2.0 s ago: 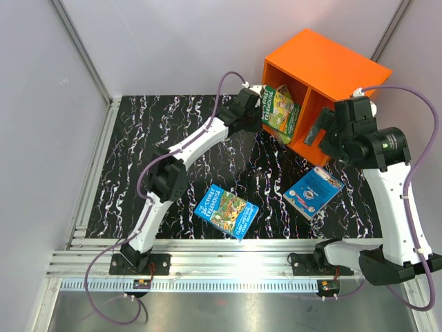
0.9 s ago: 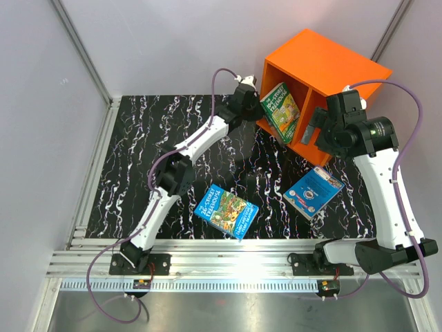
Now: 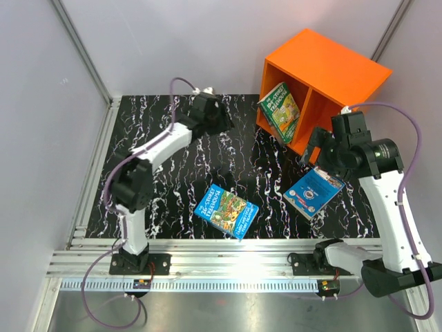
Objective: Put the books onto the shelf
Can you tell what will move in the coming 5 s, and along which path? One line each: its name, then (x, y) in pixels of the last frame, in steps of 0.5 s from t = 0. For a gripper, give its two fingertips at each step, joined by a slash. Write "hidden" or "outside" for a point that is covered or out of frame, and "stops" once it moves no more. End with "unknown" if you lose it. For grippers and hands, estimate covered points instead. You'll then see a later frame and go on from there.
light blue 26-Storey Treehouse book: (227, 212) (227, 212) (229, 211) (231, 210) (228, 208) (226, 159) (240, 93) (297, 51) (310, 47) stops
robot's left gripper: (222, 131)/(234, 127) (192, 184)/(212, 175) (191, 224)/(211, 214) (214, 214)/(232, 204) (210, 214)/(229, 204) (199, 204)/(215, 191) (186, 179)/(199, 165) (176, 199)/(190, 184) (177, 201)/(194, 187) (183, 191)/(201, 178) (197, 179)/(215, 166)
robot's right gripper: (302, 161)/(328, 172) (254, 189)/(275, 198) (239, 199)/(258, 206) (239, 218)/(249, 223) (237, 219)/(241, 221) (227, 193)/(231, 195) (238, 101)/(243, 103) (295, 70)/(299, 74) (309, 53)/(315, 65) (316, 44)/(326, 65) (325, 55)/(334, 73)

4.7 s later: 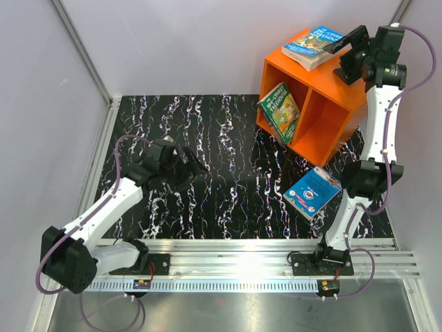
light blue 26-Storey Treehouse book: (313, 48) (314, 48) (311, 44) (303, 47) (300, 52) (301, 53) (303, 52) (305, 52) (310, 51) (319, 49) (322, 50)
robot's left gripper: (189, 185)/(207, 172) (200, 179)/(217, 166) (197, 178)/(215, 167) (197, 177)/(214, 165) (199, 176)/(217, 164) (201, 174)/(218, 163) (202, 174)/(218, 163) (197, 173)/(214, 162) (193, 174)/(210, 163) (195, 175)/(211, 163) (204, 162)/(221, 151)
robot's right gripper: (324, 50)/(334, 71) (324, 51)/(332, 70) (317, 53)/(320, 59) (317, 56)/(317, 56) (300, 65)/(305, 72) (307, 74)/(309, 76) (280, 60)/(280, 60) (268, 56)/(268, 56) (285, 65)/(285, 65) (286, 69)/(286, 69) (283, 79)/(297, 92)

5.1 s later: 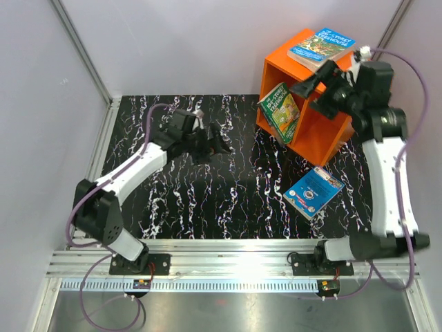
blue book with round emblem: (314, 193) (314, 193) (314, 193) (313, 193) (307, 191) (300, 189) (292, 188) (277, 185) (266, 181) (263, 173) (264, 153)
robot's left gripper: (212, 161)/(231, 152) (258, 172)/(277, 170) (257, 184)/(276, 182) (242, 188)/(261, 184) (235, 191)/(254, 188) (235, 189)/(254, 185) (253, 177)/(267, 169) (261, 184)/(269, 169) (262, 181)/(263, 173) (260, 176)/(260, 172) (261, 144)/(261, 142)
robot's right gripper: (292, 88)/(309, 103) (303, 181)/(320, 201) (312, 192)/(326, 214) (310, 196)/(323, 216) (307, 208)/(308, 210) (303, 205)/(303, 205) (297, 183)/(297, 183) (285, 172)/(285, 172) (270, 173)/(270, 173) (267, 175)/(276, 189) (269, 165)/(281, 181)

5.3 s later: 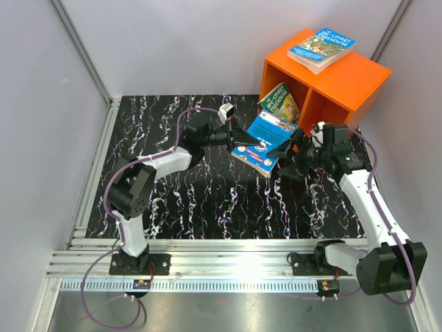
blue book with round emblem: (265, 142) (263, 139) (262, 136) (270, 101) (298, 53) (328, 31) (328, 37) (326, 41) stops
robot's left gripper: (260, 145)/(260, 143) (258, 142)/(259, 139) (257, 136)/(256, 133) (254, 134)/(254, 131) (243, 130)/(249, 123) (228, 160)/(236, 153) (225, 165)/(233, 158) (227, 165)/(235, 158) (228, 164)/(237, 156) (228, 156)/(238, 149) (215, 135)/(233, 126)
robot's right gripper: (268, 155)/(278, 171) (268, 140)/(277, 156) (269, 140)/(276, 152) (270, 133)/(272, 136) (308, 59)/(310, 62) (333, 40)/(333, 44) (333, 45)/(334, 49) (333, 41)/(334, 57) (338, 49)/(342, 68) (337, 65)/(344, 83) (314, 116)/(324, 133)

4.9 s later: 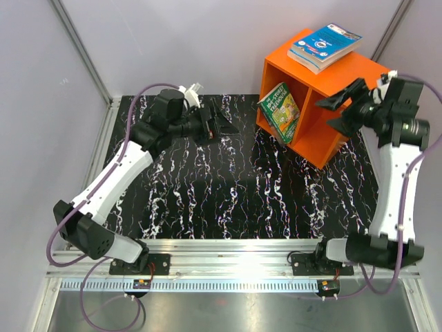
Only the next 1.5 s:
robot's left gripper: (221, 139)/(238, 131) (150, 126)/(178, 118) (127, 172)/(153, 164) (122, 178)/(147, 170)
robot's right gripper: (318, 104)/(328, 121) (312, 142)/(323, 156) (300, 168)/(305, 182) (297, 180)/(300, 193)

